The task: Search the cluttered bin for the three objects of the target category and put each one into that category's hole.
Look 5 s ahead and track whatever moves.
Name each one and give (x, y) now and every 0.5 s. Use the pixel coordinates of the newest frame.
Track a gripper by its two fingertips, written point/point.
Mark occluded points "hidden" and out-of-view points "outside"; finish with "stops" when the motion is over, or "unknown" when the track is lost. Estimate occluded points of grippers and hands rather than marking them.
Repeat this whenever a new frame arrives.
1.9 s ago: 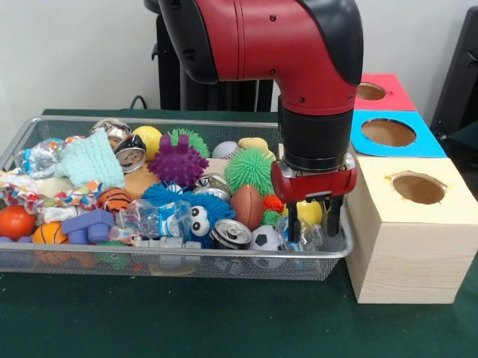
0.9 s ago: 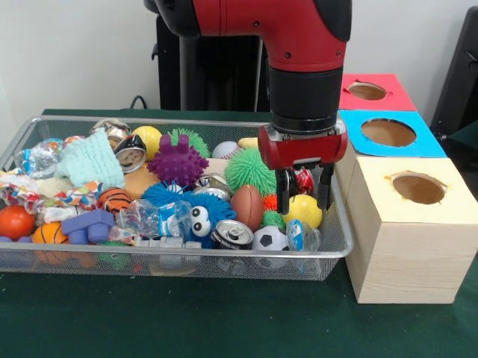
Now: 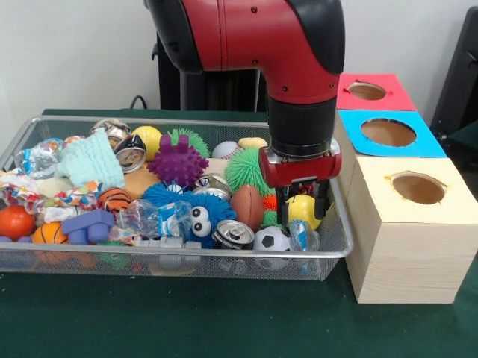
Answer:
crushed clear plastic bottle: (303, 243) (303, 243) (308, 243) (309, 244) (310, 245) (318, 225) (346, 174) (379, 97) (403, 34) (390, 32) (373, 52)
gripper: (311, 220)/(285, 225) (310, 222)/(285, 227) (320, 231)/(294, 237) (317, 235)/(301, 239) (315, 236)/(303, 238) (321, 218)/(309, 221) (351, 163)/(339, 165) (382, 89)/(369, 91) (413, 12)/(399, 14) (395, 15)/(382, 16) (375, 44)/(362, 45)

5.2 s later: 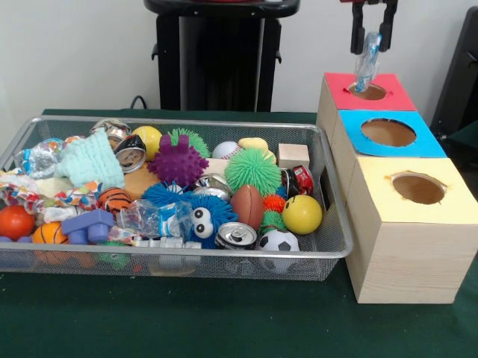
crushed clear plastic bottle: (367, 62) (369, 77) (377, 83) (393, 83) (398, 98) (392, 119) (393, 122) hidden hidden hidden hidden
gripper: (372, 53)/(359, 55) (373, 68)/(361, 70) (380, 75)/(369, 76) (397, 74)/(386, 76) (402, 92)/(391, 94) (396, 114)/(385, 115) (398, 114)/(386, 115) (405, 118)/(379, 120) (401, 123)/(375, 125) (409, 103)/(382, 106) (389, 76)/(358, 77)

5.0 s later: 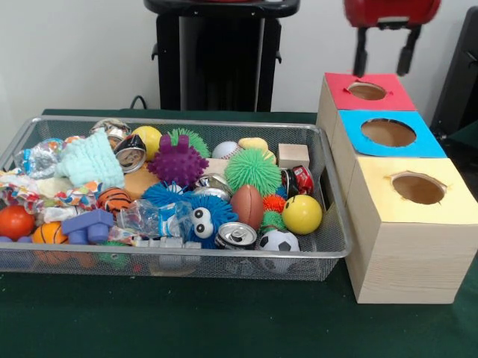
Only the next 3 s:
gripper: (389, 76)/(358, 77) (295, 91)/(260, 90) (211, 129)/(174, 127) (190, 159)/(154, 158) (204, 188)/(171, 189) (204, 225)/(171, 227) (193, 231)/(159, 234)

